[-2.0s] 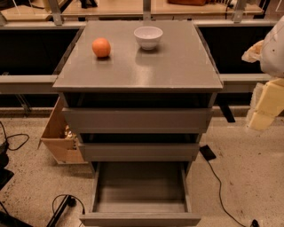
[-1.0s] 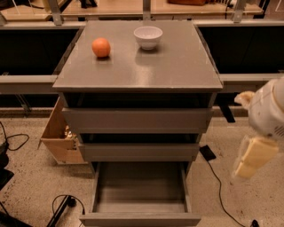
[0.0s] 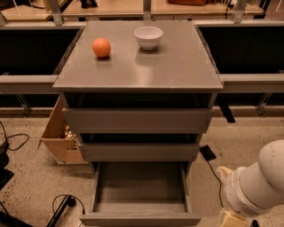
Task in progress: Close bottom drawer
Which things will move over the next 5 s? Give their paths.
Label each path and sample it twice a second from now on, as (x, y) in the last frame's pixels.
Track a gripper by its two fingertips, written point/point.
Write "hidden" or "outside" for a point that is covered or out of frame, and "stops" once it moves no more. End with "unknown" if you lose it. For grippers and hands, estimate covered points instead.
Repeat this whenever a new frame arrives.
robot gripper with yellow fingers: (223, 225)/(218, 170) (214, 225)/(211, 182) (204, 225)/(204, 194) (196, 225)/(198, 205) (192, 219)/(193, 214) (190, 221)/(191, 217) (183, 225)/(184, 222) (176, 225)/(177, 225) (173, 225)/(174, 225) (169, 225)/(170, 225) (164, 225)/(165, 225)

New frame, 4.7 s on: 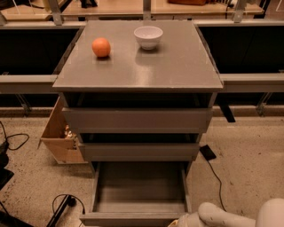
grey bottom drawer: (140, 194) (140, 190) (140, 188) (140, 186) (140, 184) (140, 179) (140, 176) (140, 172) (140, 168) (140, 165) (140, 164)
robot gripper with yellow fingers: (166, 225)/(167, 225) (163, 225)/(164, 225) (162, 225)/(163, 223) (162, 222)/(163, 219) (162, 219)/(163, 216) (162, 216)/(163, 214) (162, 211)/(163, 208) (161, 205)/(162, 202) (162, 201)/(162, 198) (162, 196)/(162, 193) (162, 192)/(162, 189)

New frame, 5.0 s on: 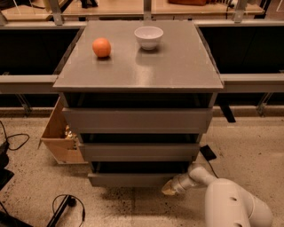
robot gripper with yellow fingers: (162, 192)/(162, 189) (162, 197)/(164, 186) (162, 202)/(165, 182) (163, 205)/(166, 180) (161, 202)/(166, 180) (161, 194)/(163, 187) (160, 187)/(160, 185) (158, 184)/(159, 181) (157, 185)/(158, 183) (161, 177)/(162, 174) (163, 178)/(164, 175)

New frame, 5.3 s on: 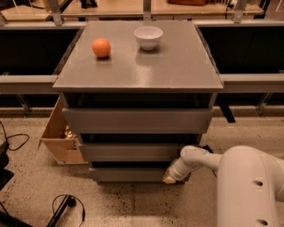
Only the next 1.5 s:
robot gripper with yellow fingers: (163, 181)/(164, 179) (168, 196)/(168, 192) (176, 211)/(177, 207) (184, 220)/(185, 215)

